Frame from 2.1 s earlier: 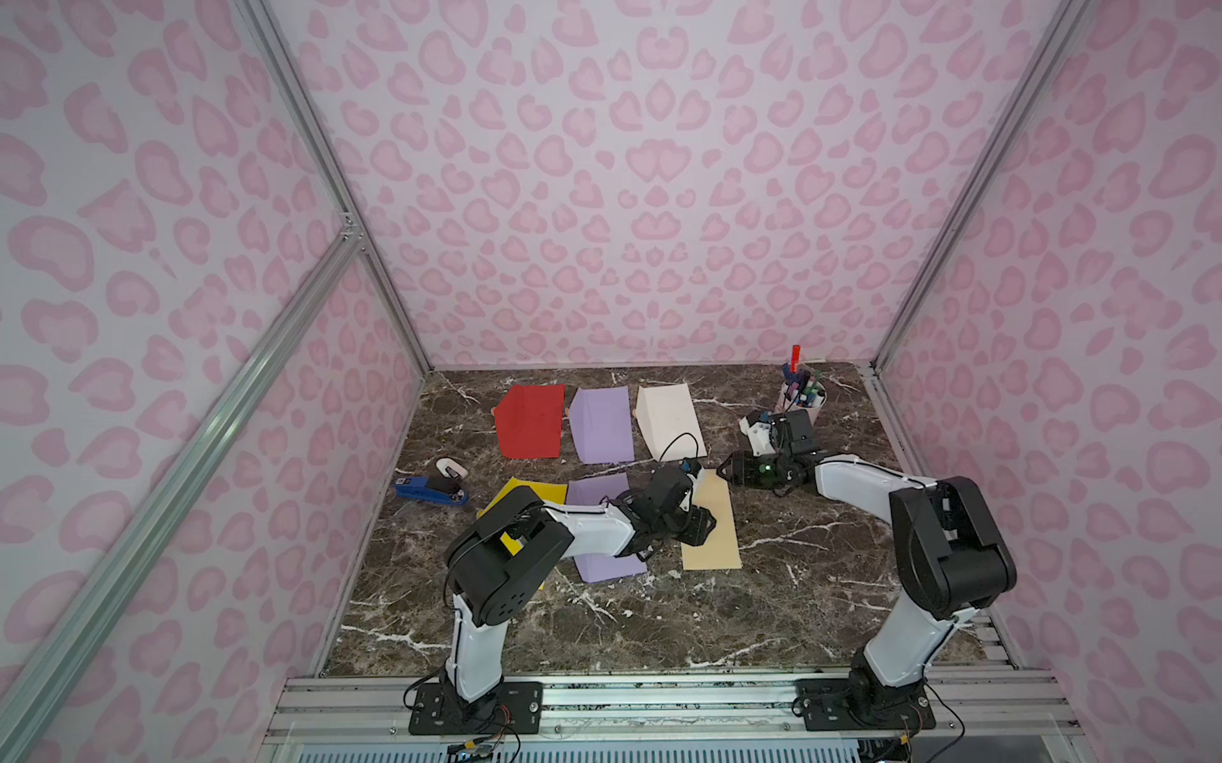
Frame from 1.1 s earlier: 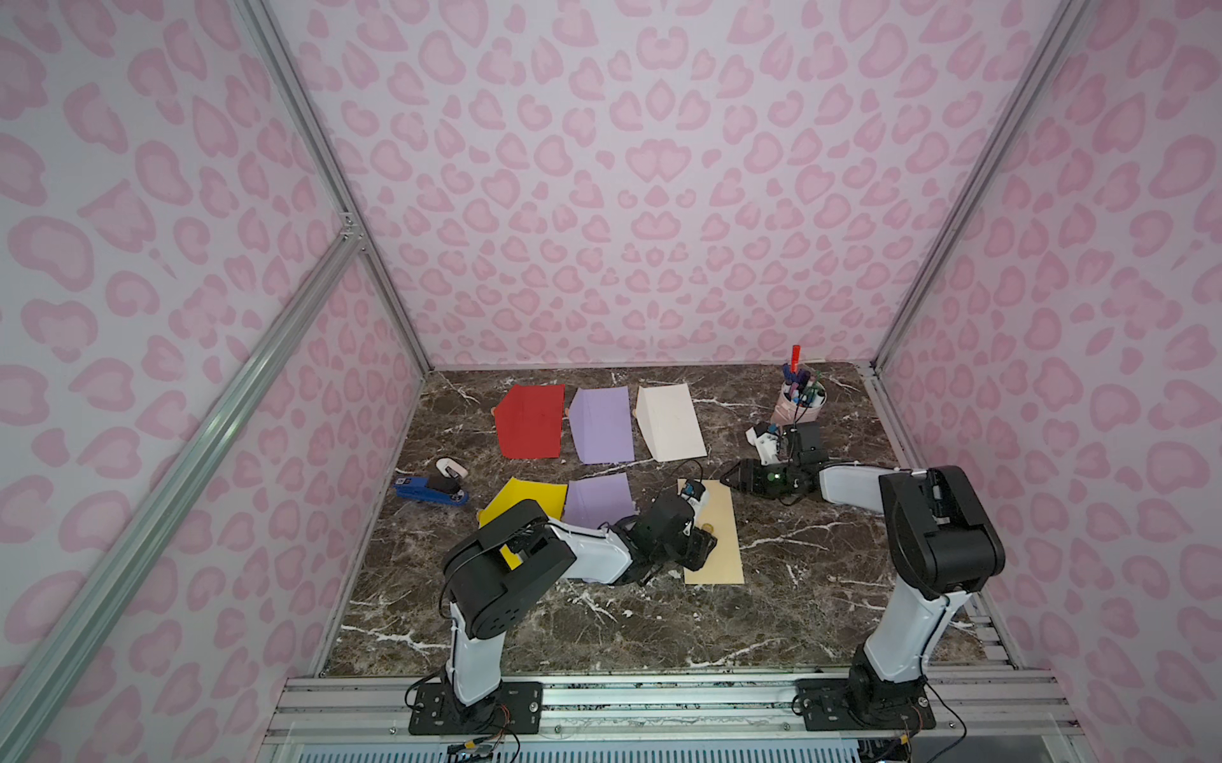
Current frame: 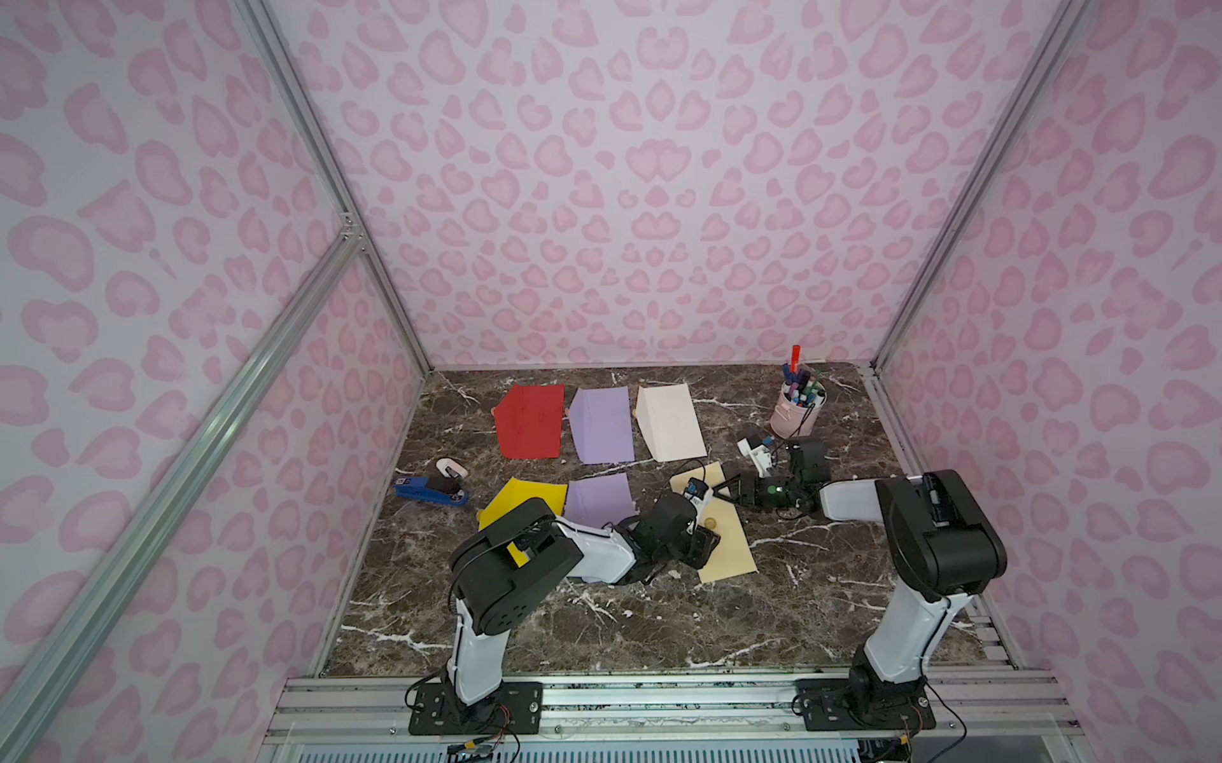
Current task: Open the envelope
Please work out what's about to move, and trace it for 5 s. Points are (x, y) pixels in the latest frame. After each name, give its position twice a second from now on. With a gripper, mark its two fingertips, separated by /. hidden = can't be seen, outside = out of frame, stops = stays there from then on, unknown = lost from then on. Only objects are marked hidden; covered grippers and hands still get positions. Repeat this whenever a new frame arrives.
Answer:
tan envelope with gold seal: (714, 523) (711, 506) (707, 490) (687, 483) (677, 481) (674, 484) stops
robot's left gripper: (699, 539)/(716, 547) (693, 538)/(711, 547) (653, 484)/(682, 497) (641, 465)/(664, 488) (638, 465)/(656, 492) (644, 465)/(656, 491) (653, 479)/(654, 480) (652, 478)/(653, 479) (654, 475)/(654, 476) (652, 467)/(652, 468) (660, 476)/(660, 478)
robot's right gripper: (712, 492)/(717, 494) (712, 503)/(712, 503) (712, 470)/(712, 470) (691, 462)/(691, 462) (682, 457)/(682, 457) (682, 462)/(682, 462) (671, 469)/(671, 469) (670, 468)/(670, 468) (671, 468)/(671, 468) (671, 480)/(672, 476) (679, 476)/(681, 472)

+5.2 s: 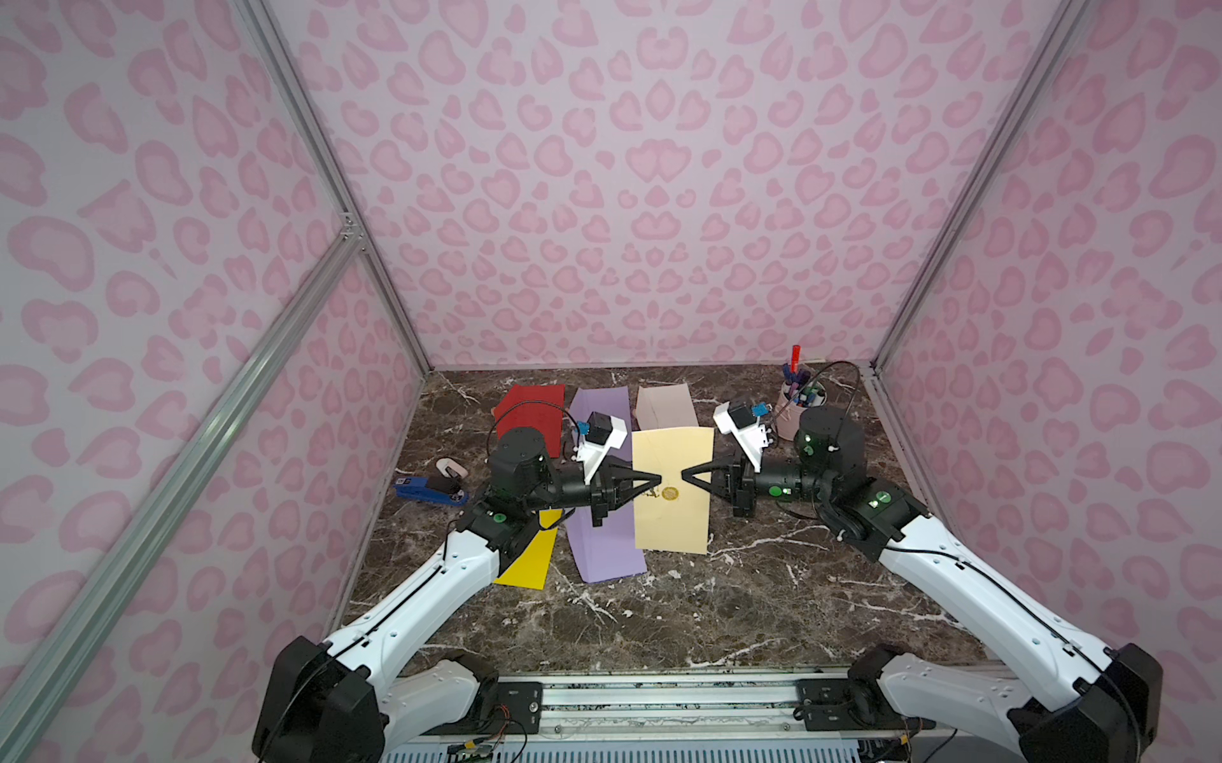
tan envelope with gold seal: (672, 490) (671, 489) (675, 478) (674, 467) (668, 457) stops
robot's left gripper: (660, 479)/(660, 480) (659, 470)/(662, 480) (630, 445)/(647, 461) (609, 451)/(631, 464) (621, 467)/(646, 482) (624, 464)/(650, 477) (624, 464)/(651, 476) (613, 458)/(641, 469) stops
robot's right gripper: (683, 473)/(683, 473) (680, 479)/(680, 479) (685, 464)/(685, 464) (685, 455)/(685, 455) (677, 443)/(677, 443) (675, 441)/(675, 441) stops

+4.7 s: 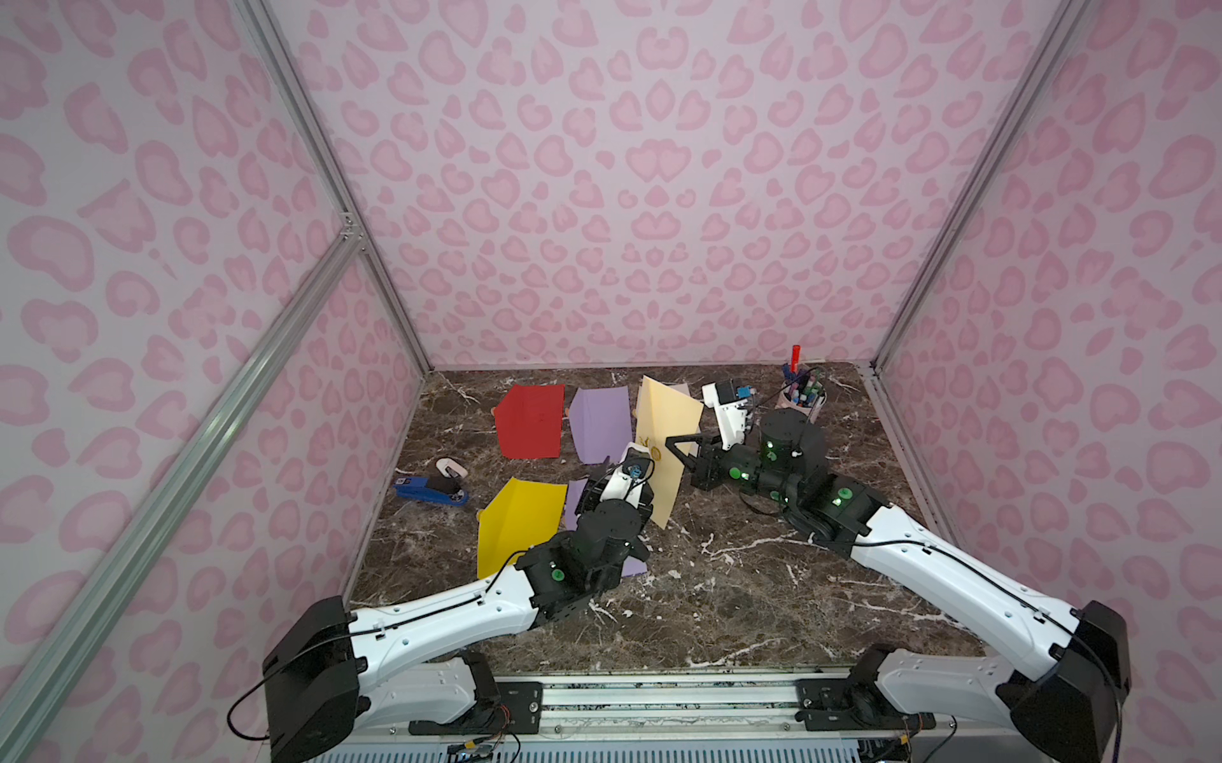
tan envelope with gold seal: (664, 452) (664, 455) (663, 456) (663, 456) (661, 458) (650, 464) (636, 474) (628, 481) (624, 473) (633, 471) (643, 464)
robot's left gripper: (608, 457)/(638, 468) (603, 457)/(634, 467) (601, 457)/(632, 467) (600, 457)/(632, 467) (596, 456)/(629, 466) (572, 451)/(608, 457) (551, 444)/(587, 448) (541, 449)/(577, 451) (543, 450)/(578, 452) (533, 448)/(569, 448) (523, 448)/(563, 449)
robot's right gripper: (667, 442)/(667, 442) (665, 444)/(665, 444) (665, 444)/(665, 444) (665, 444)/(665, 444) (664, 445)/(664, 445) (661, 450)/(661, 450) (642, 470)/(642, 470) (634, 476)/(634, 476) (631, 472)/(631, 472) (652, 462)/(652, 462) (666, 457)/(666, 457)

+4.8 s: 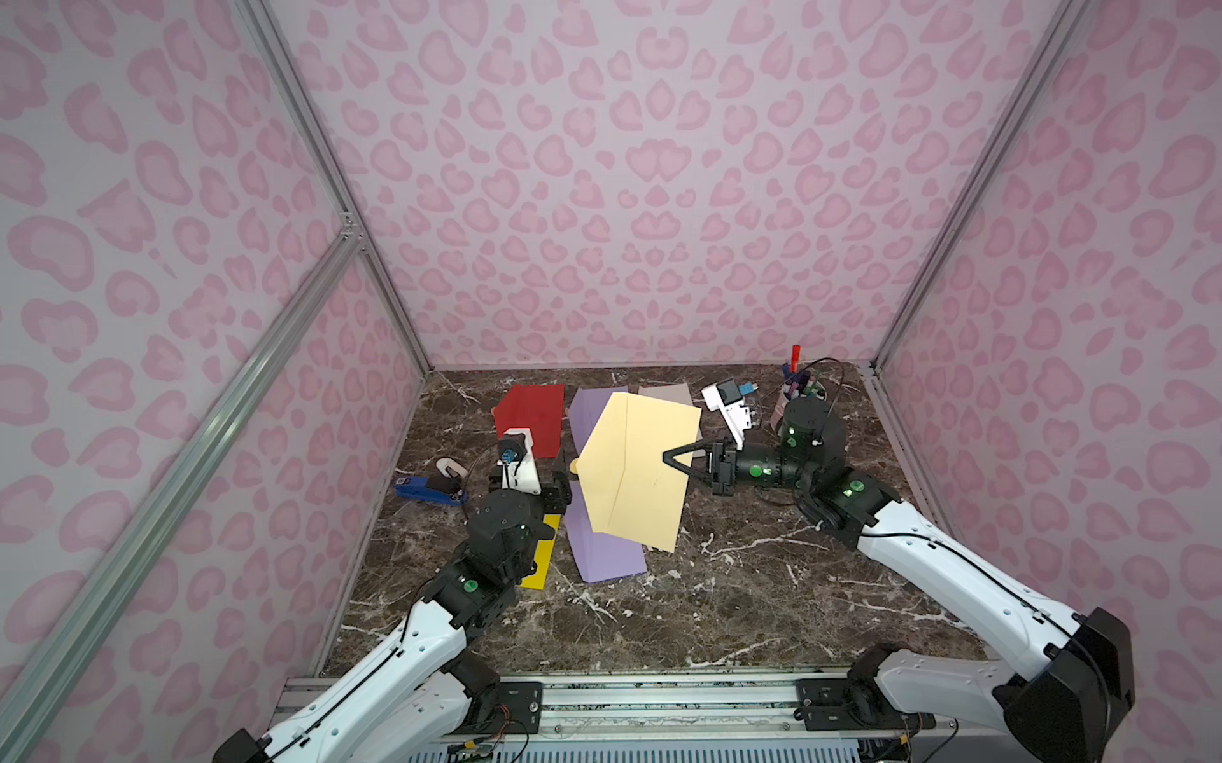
tan envelope with gold seal: (640, 469) (649, 457) (672, 463) (682, 513) (683, 525) stops
robot's left gripper: (524, 449)/(563, 449) (539, 450)/(584, 460) (528, 451)/(574, 460) (531, 454)/(577, 461) (530, 458)/(576, 464) (526, 460)/(573, 466) (526, 460)/(573, 465) (525, 457)/(575, 461) (480, 457)/(531, 447) (440, 483)/(486, 466) (468, 476)/(516, 468)
robot's right gripper: (663, 457)/(663, 457) (673, 448)/(673, 448) (695, 438)/(695, 438) (700, 498)/(700, 498) (692, 505)/(692, 505) (697, 504)/(704, 505) (705, 498)/(716, 498) (699, 469)/(715, 467) (725, 461)/(752, 458) (768, 453)/(801, 453) (789, 446)/(826, 446)

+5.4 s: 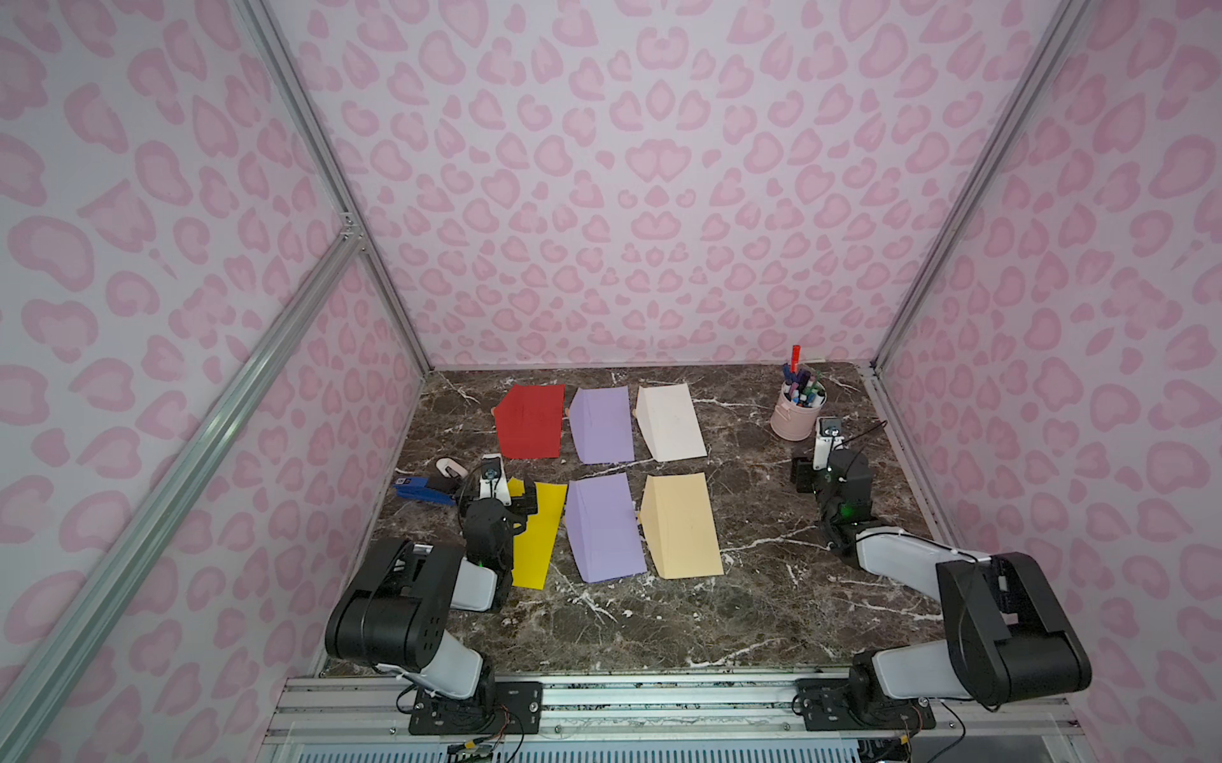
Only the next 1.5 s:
robot's right gripper: (801, 448)/(836, 448) (813, 469)/(849, 469) (813, 462)/(856, 462) (809, 462)/(857, 463)

